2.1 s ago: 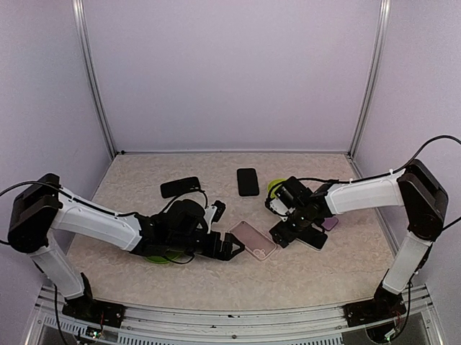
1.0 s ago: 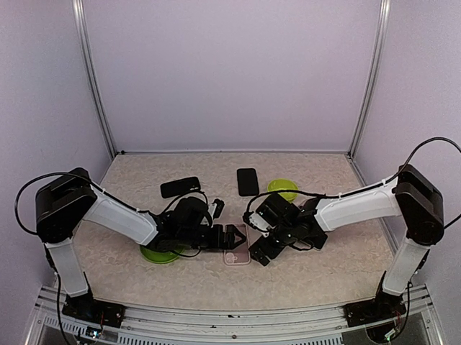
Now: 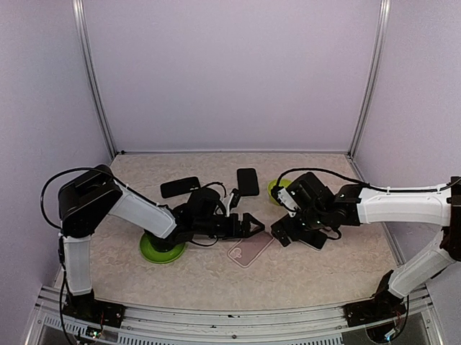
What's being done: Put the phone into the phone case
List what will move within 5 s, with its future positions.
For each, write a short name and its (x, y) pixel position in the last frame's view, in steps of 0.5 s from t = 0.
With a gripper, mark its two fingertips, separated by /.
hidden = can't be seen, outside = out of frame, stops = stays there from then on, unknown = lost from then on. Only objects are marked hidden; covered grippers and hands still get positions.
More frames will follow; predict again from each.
pink phone case: (251, 249) (251, 249) (246, 250) (248, 239) (249, 234) stops
black smartphone with light rim: (305, 234) (305, 234) (305, 234) (305, 234) (305, 234) (305, 234) (304, 234) (302, 233) (299, 232) (295, 232) (291, 235)
robot's left gripper: (245, 230)/(263, 227) (209, 201)/(230, 198) (185, 194)/(208, 190) (186, 201)/(209, 198) (181, 196)/(204, 193) (182, 197)/(205, 194) (182, 197)/(205, 195) (182, 199)/(205, 197) (183, 199)/(205, 197) (187, 201)/(209, 199) (192, 206)/(214, 205)
robot's right gripper: (273, 234)/(296, 216) (264, 271)/(279, 244) (242, 261)/(256, 233) (229, 235)/(246, 212) (260, 221)/(280, 200) (286, 233)/(305, 215) (286, 238)/(303, 221) (286, 236)/(299, 223) (286, 235)/(298, 221) (280, 219)/(289, 208) (275, 230)/(291, 212)

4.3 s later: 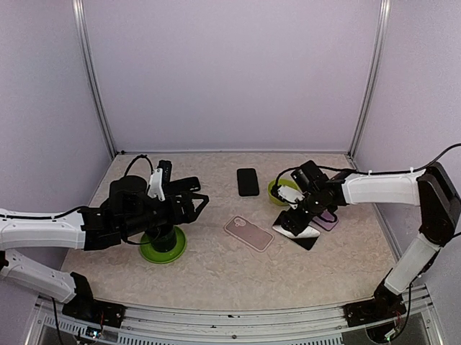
black smartphone with light rim: (296, 231) (292, 234) (288, 237) (285, 239) (284, 239) (286, 236) (290, 229) (277, 226) (262, 230) (255, 237) (254, 239)
robot's left gripper: (185, 200)/(207, 198) (192, 206)/(214, 205) (192, 206)/(214, 205) (191, 205)/(213, 204) (187, 203)/(210, 201) (187, 203)/(209, 202) (197, 211)/(219, 211) (217, 215)/(237, 217) (231, 222)/(246, 222) (241, 229)/(247, 229) (243, 230)/(244, 231)
robot's right gripper: (283, 227)/(295, 213) (276, 222)/(290, 206) (275, 242)/(292, 223) (277, 250)/(293, 232) (276, 245)/(290, 233) (279, 244)/(293, 231) (283, 235)/(297, 222) (271, 231)/(285, 214) (257, 239)/(269, 218) (250, 248)/(261, 225) (250, 248)/(261, 225)

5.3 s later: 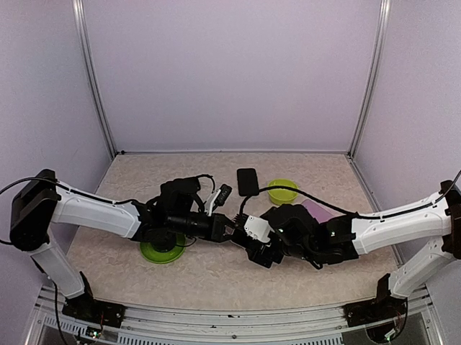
black smartphone with light rim: (254, 240) (251, 231) (251, 224) (250, 216) (250, 212) (251, 212) (253, 215) (256, 228) (259, 240) (264, 244) (273, 238)
robot's left gripper: (242, 232)/(243, 233) (237, 226)/(238, 226) (231, 217)/(232, 217) (229, 210)/(230, 210) (229, 208)/(229, 209) (228, 207)/(229, 207) (219, 202)/(227, 203) (216, 210)/(232, 209) (218, 214)/(237, 210) (221, 223)/(238, 218) (224, 224)/(240, 220)
robot's right gripper: (247, 250)/(262, 218) (255, 236)/(276, 207) (270, 217)/(286, 203) (263, 222)/(266, 217) (261, 222)/(258, 220) (260, 221)/(260, 220) (265, 217)/(265, 217) (283, 215)/(284, 215) (274, 243)/(275, 242) (268, 250)/(269, 249) (276, 243)/(277, 242)

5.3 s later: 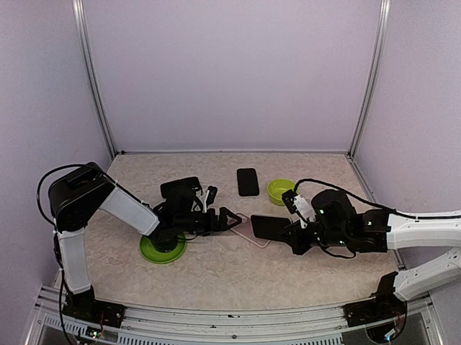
pink phone case: (250, 230) (250, 230) (254, 231) (258, 232) stops
black smartphone with light rim: (274, 229) (277, 225) (283, 225) (286, 222) (280, 219) (270, 222) (267, 225) (265, 226) stops
robot's left gripper: (224, 225)/(240, 220) (228, 213)/(244, 208) (229, 221)/(248, 218) (237, 230)/(255, 229) (234, 229)/(252, 226) (235, 228)/(253, 224) stops
robot's right gripper: (278, 235)/(280, 234) (282, 230)/(283, 229) (285, 227)/(287, 227) (289, 225)/(290, 225) (282, 224)/(283, 224) (273, 226)/(274, 226) (271, 228)/(272, 229) (271, 230)/(272, 231) (270, 231)/(270, 232) stops

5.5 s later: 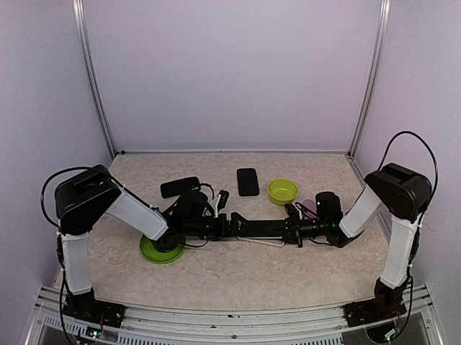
pink phone case: (260, 234) (259, 231) (258, 229) (256, 227) stops
robot's left gripper: (235, 230)/(252, 226) (236, 231)/(252, 226) (244, 230)/(255, 225) (248, 230)/(254, 226) (250, 230)/(254, 227) stops
robot's right gripper: (268, 232)/(268, 233) (270, 227)/(271, 227) (266, 230)/(266, 231) (265, 231)/(265, 231) (264, 230)/(264, 230) (264, 230)/(264, 230) (264, 230)/(264, 231) (267, 229)/(268, 230) (272, 225)/(274, 225) (277, 222)/(279, 223) (283, 219)/(285, 219)

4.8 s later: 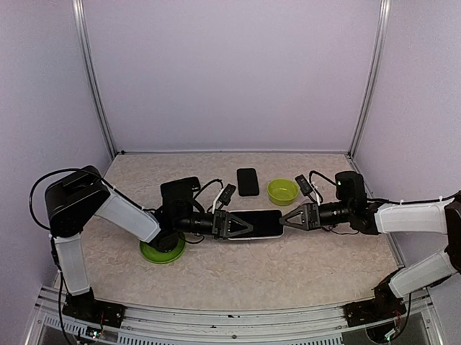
pink phone case: (256, 224) (255, 223) (254, 224) (253, 229) (252, 231) (252, 232) (252, 230) (253, 228) (251, 231) (248, 229) (243, 224)
black smartphone with light rim: (256, 224) (255, 223) (254, 224) (253, 229) (252, 231) (252, 232) (252, 230) (253, 228) (251, 231) (248, 229) (243, 224)
robot's left gripper: (252, 229)/(252, 229) (251, 226)/(252, 225) (249, 228)/(249, 228) (248, 234)/(247, 235) (248, 236)/(247, 237) (248, 238)/(247, 238) (247, 235)/(247, 236) (248, 232)/(248, 233) (248, 237)/(249, 238) (243, 235)/(243, 236) (238, 226)/(239, 227)
robot's right gripper: (281, 220)/(283, 220) (287, 215)/(289, 215) (289, 214)/(289, 214) (289, 215)/(286, 216) (283, 226)/(280, 226) (280, 228)/(279, 228) (278, 224)/(278, 224) (282, 220)/(284, 218) (280, 220)/(283, 218) (279, 223)/(282, 220) (274, 228)/(276, 227)

